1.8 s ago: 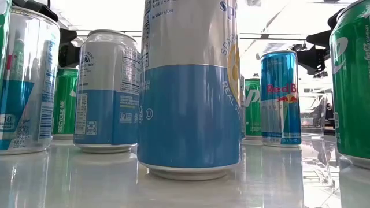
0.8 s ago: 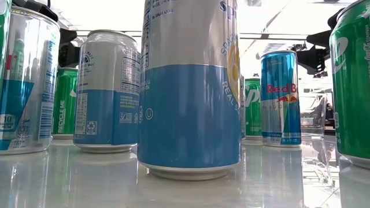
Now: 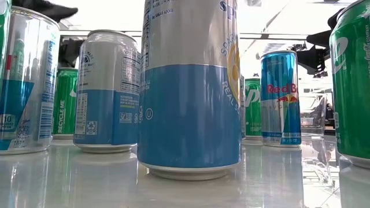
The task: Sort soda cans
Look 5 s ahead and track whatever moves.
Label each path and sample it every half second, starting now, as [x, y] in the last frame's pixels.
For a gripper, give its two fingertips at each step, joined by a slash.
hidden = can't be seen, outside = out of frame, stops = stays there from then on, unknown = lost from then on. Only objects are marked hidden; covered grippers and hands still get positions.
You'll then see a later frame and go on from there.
robot's left gripper: [96, 40]/[78, 11] [84, 15]/outside outside [97, 35]/[105, 21] [94, 61]/[99, 58] [84, 70]/[94, 70] [80, 84]/[91, 84] [79, 84]/[87, 83] [103, 42]/[112, 37] [96, 56]/[107, 56] [95, 83]/[104, 84]

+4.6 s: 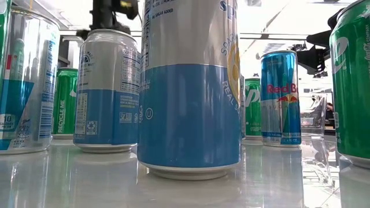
robot's left gripper: [97, 64]/[107, 64] [96, 84]/[106, 85] [96, 90]/[106, 92] [95, 90]/[108, 91] [90, 74]/[103, 72] [127, 28]/[131, 11] outside [201, 22]/[193, 4] [193, 43]/[188, 25] [189, 65]/[185, 51] [186, 54]/[181, 43]

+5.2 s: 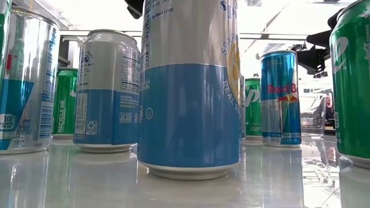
blue and silver Red Bull can: hidden hidden hidden hidden hidden hidden hidden hidden [120, 13] [91, 30] [74, 55]
robot's left gripper: [186, 53]/[180, 41] [186, 56]/[181, 46] [185, 31]/[180, 13] [182, 47]/[181, 39] [181, 56]/[178, 47] [181, 61]/[179, 55] [182, 62]/[181, 57] outside outside [91, 13]/[95, 13] [75, 38]/[79, 40]

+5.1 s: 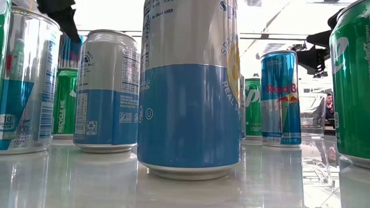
blue and silver Red Bull can: [72, 59] [71, 67] [73, 77] hidden hidden hidden hidden hidden hidden hidden hidden
robot's left gripper: [76, 41]/[80, 43] [81, 49]/[83, 50] [83, 68]/[85, 69] [82, 80]/[84, 81] [82, 81]/[84, 82] [82, 82]/[84, 83] [82, 76]/[84, 76] [97, 37]/[102, 30] [118, 16]/outside [121, 19]/[124, 5] [126, 18]/[131, 13]
robot's right gripper: [305, 41]/[286, 57] [305, 41]/[286, 57] [305, 41]/[286, 57] [305, 41]/[286, 57] [305, 41]/[286, 57] [305, 41]/[286, 57] [305, 41]/[286, 57] [305, 41]/[286, 57] [305, 41]/[286, 57] [306, 15]/[286, 39] outside

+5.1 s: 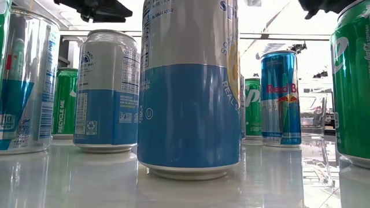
robot's left gripper: [126, 20]/[132, 15] [129, 30]/[137, 20] [132, 38]/[141, 31] [134, 44]/[143, 37] [134, 45]/[143, 38] [134, 45]/[143, 37] [135, 43]/[145, 35] [137, 39]/[146, 30] [136, 40]/[146, 31] [135, 43]/[144, 35] [159, 53]/[164, 48]
robot's right gripper: outside [218, 8]/[214, 8] [209, 35]/[214, 43] [206, 67]/[208, 71] [209, 88]/[208, 90] [205, 94]/[204, 95] [170, 72]/[174, 75] [152, 88]/[156, 91] [146, 82]/[152, 85] [182, 61]/[185, 63] [220, 37]/[222, 48]

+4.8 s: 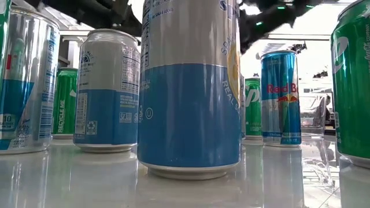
robot's left gripper: [145, 44]/[154, 38] [156, 68]/[160, 64] [156, 87]/[160, 83] [155, 92]/[160, 90] [159, 68]/[162, 65] [116, 33]/[122, 33] [93, 67]/[102, 68] [89, 84]/[98, 84] [86, 89]/[96, 89] [86, 90]/[98, 89] [101, 62]/[111, 59]
robot's right gripper: [211, 50]/[214, 56] [224, 41]/[227, 53] [224, 41]/[227, 53] [224, 42]/[227, 54] [224, 44]/[227, 56] [224, 47]/[227, 58] stops

